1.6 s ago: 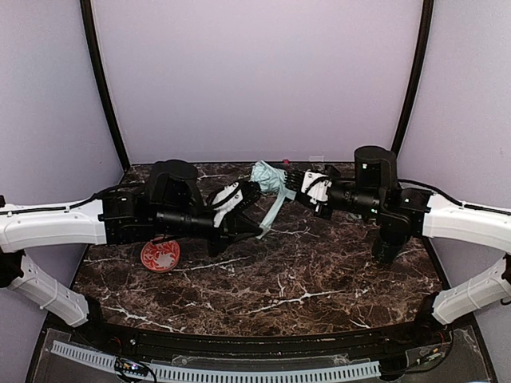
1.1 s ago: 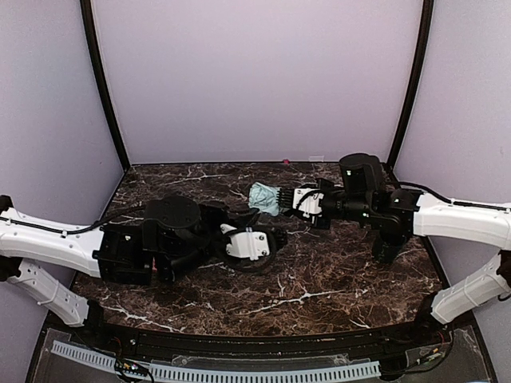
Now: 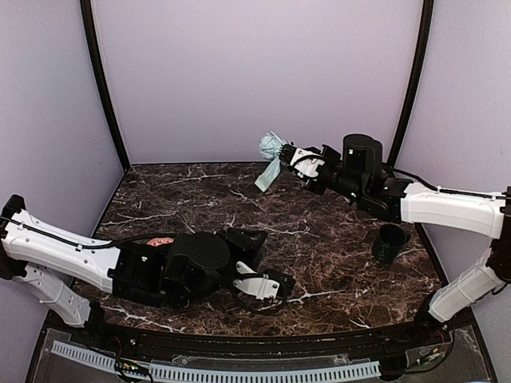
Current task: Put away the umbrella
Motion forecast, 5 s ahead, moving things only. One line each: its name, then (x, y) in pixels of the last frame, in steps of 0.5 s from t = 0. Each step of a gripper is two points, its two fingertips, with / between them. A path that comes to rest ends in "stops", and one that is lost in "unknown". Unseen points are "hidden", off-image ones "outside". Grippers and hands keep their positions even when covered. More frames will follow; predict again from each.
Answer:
mint green folding umbrella: (294, 160) (289, 159) (285, 158) (284, 158) (278, 160) (285, 157) (285, 153) (284, 142) (287, 136) (275, 131) (263, 124)
robot's left gripper: (264, 231)/(261, 250) (209, 166)/(223, 190) (247, 182)/(251, 203) (260, 194)/(260, 194) (255, 170)/(255, 171) (248, 170)/(248, 170) (255, 182)/(255, 182) (257, 181)/(252, 192) (229, 174)/(239, 194) (242, 169)/(245, 185) (270, 171)/(258, 188)
robot's right gripper: (291, 162)/(296, 152) (288, 161)/(292, 149) (278, 161)/(281, 149) (278, 161)/(281, 149) (278, 167)/(281, 155) (281, 169)/(285, 159) (276, 154)/(281, 145) (280, 144)/(285, 134) (283, 140)/(288, 128) (271, 137)/(276, 124) (257, 128)/(261, 113)

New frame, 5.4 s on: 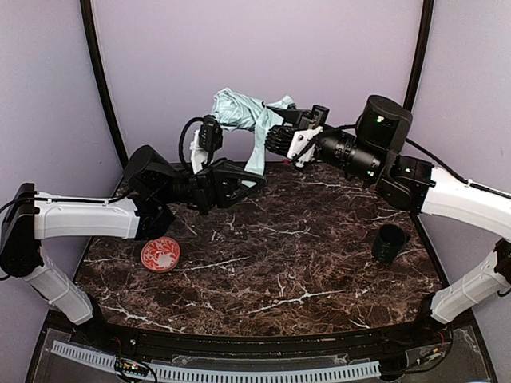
mint green folding umbrella: (260, 121) (265, 126) (266, 164) (268, 202) (272, 226) (276, 231) (272, 235) (268, 238) (270, 235) (275, 215) (280, 185)
robot's left gripper: (265, 180)/(265, 180) (248, 177)/(248, 177) (248, 191)/(248, 191) (244, 224)/(244, 224) (244, 244)/(244, 244) (250, 247)/(250, 247) (250, 250)/(250, 250) (250, 251)/(250, 251) (250, 252)/(250, 252) (248, 232)/(248, 232) (254, 212)/(254, 212)
robot's right gripper: (257, 126)/(261, 111) (262, 130)/(267, 116) (262, 152)/(263, 138) (266, 198)/(269, 190) (265, 228)/(270, 226) (271, 228)/(280, 227) (277, 214)/(296, 209) (263, 248)/(279, 219) (273, 244)/(277, 235) (278, 222)/(281, 219) (282, 195)/(281, 194)

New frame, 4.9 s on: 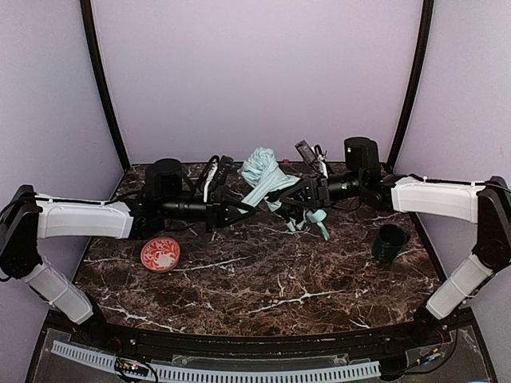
mint green folding umbrella: (279, 188) (282, 178) (281, 173) (270, 190) (264, 204) (268, 208) (275, 196) (273, 207) (272, 209) (279, 172) (286, 145)
robot's left gripper: (254, 213)/(254, 213) (265, 208)/(265, 208) (263, 207)/(263, 207) (261, 207)/(261, 207) (255, 172)/(254, 186) (225, 163)/(232, 181) (211, 187)/(219, 203) (244, 123)/(246, 145) (220, 152)/(224, 166) (230, 211)/(225, 238) (249, 228)/(239, 256)
robot's right gripper: (281, 196)/(281, 195) (290, 184)/(287, 181) (289, 194)/(286, 188) (279, 214)/(274, 207) (277, 240)/(269, 232) (283, 213)/(279, 206) (280, 211)/(280, 203) (279, 222)/(279, 214) (278, 223)/(278, 216) (287, 178)/(287, 170) (298, 157)/(296, 148)

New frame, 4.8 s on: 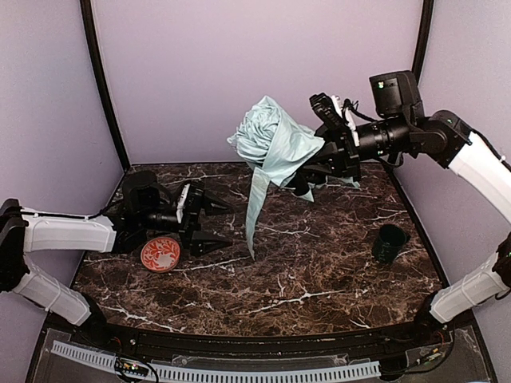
mint green folding umbrella: (284, 148) (287, 142) (287, 143) (287, 144) (287, 144) (283, 156) (266, 210) (264, 243) (267, 249) (270, 259) (271, 261)
robot's left gripper: (236, 210)/(231, 243) (252, 243)/(248, 252) (261, 220)/(251, 248) (261, 229)/(256, 242) (261, 232)/(254, 246) (260, 237)/(259, 237) (252, 170)/(252, 170) (256, 178)/(256, 178) (257, 240)/(257, 240) (255, 275)/(255, 275) (253, 279)/(253, 279)
robot's right gripper: (294, 165)/(292, 156) (299, 160)/(297, 150) (299, 161)/(297, 151) (299, 162)/(297, 153) (299, 162)/(297, 153) (299, 163)/(297, 153) (278, 227)/(274, 218) (268, 262)/(268, 256) (268, 257)/(270, 254) (272, 265)/(274, 264) (275, 267)/(279, 264)

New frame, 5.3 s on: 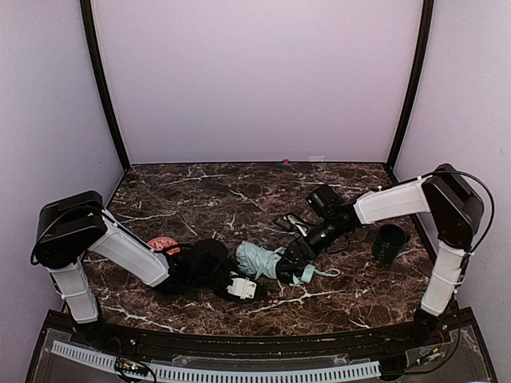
mint green folding umbrella: (271, 263) (270, 267) (269, 268) (268, 268) (271, 263) (278, 256) (284, 250) (284, 247) (281, 248) (277, 252) (272, 256)
robot's left gripper: (253, 279)/(253, 279) (253, 279)/(253, 279) (252, 279)/(252, 279) (248, 279)/(248, 279) (239, 274)/(239, 274) (241, 272)/(241, 272) (242, 273)/(242, 273) (253, 277)/(253, 277) stops
robot's right gripper: (279, 267)/(285, 262) (269, 250)/(283, 231) (258, 275)/(269, 249) (262, 268)/(286, 248) (253, 277)/(274, 263) (275, 258)/(278, 256) (291, 255)/(292, 255) (287, 251)/(292, 248) (287, 255)/(298, 244) (273, 232)/(292, 222) (258, 264)/(276, 250)

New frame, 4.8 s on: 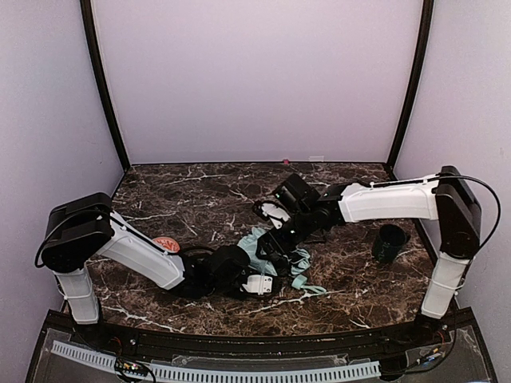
mint green folding umbrella: (275, 255) (274, 254) (288, 247) (285, 229) (282, 218) (279, 236) (276, 256) (275, 259) (275, 257) (279, 247) (281, 240)
robot's left gripper: (254, 275)/(254, 276) (244, 277)/(244, 277) (230, 266)/(232, 290) (242, 225)/(248, 246) (262, 234)/(266, 252) (252, 252)/(252, 253) (237, 272)/(238, 273) (234, 280)/(234, 280) (234, 282)/(234, 282) (234, 280)/(234, 280) (233, 261)/(233, 261)
robot's right gripper: (258, 256)/(277, 242) (260, 257)/(267, 252) (280, 244)/(284, 240) (286, 206)/(289, 200) (279, 212)/(281, 208) (273, 239)/(275, 236) (273, 243)/(282, 232) (275, 237)/(295, 211) (268, 282)/(285, 252) (270, 255)/(272, 253) (290, 229)/(294, 226)

